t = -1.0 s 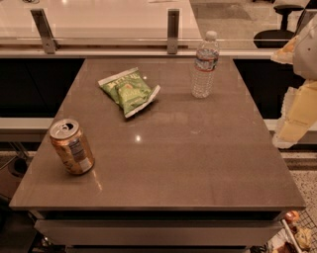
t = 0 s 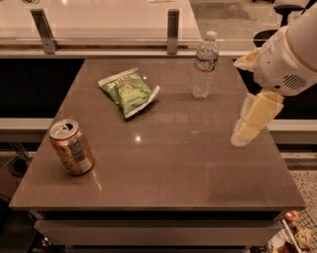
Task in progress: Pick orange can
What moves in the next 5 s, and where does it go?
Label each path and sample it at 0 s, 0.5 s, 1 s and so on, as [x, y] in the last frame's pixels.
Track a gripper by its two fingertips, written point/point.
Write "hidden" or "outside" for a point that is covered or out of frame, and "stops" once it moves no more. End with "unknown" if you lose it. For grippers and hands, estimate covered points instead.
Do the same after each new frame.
robot gripper: [235, 64]/[236, 142] [211, 77]/[210, 153] [182, 88]/[182, 163] [154, 95]/[157, 170] [134, 101]/[139, 175] [131, 102]/[135, 176] [122, 104]/[127, 177] [107, 108]/[110, 180] [93, 111]/[93, 184] [85, 113]/[81, 188] [76, 119]/[72, 183]

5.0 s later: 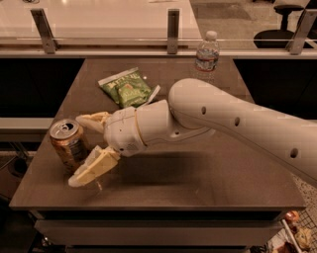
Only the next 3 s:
orange can: [72, 147] [68, 150] [66, 152] [65, 153] [65, 145] [64, 124] [60, 103]
robot gripper: [76, 119]/[72, 183] [72, 129]/[67, 171] [69, 133]/[64, 167] [68, 134]/[62, 168] [68, 126]/[63, 160] [67, 104]/[63, 140] [63, 82]/[60, 121]

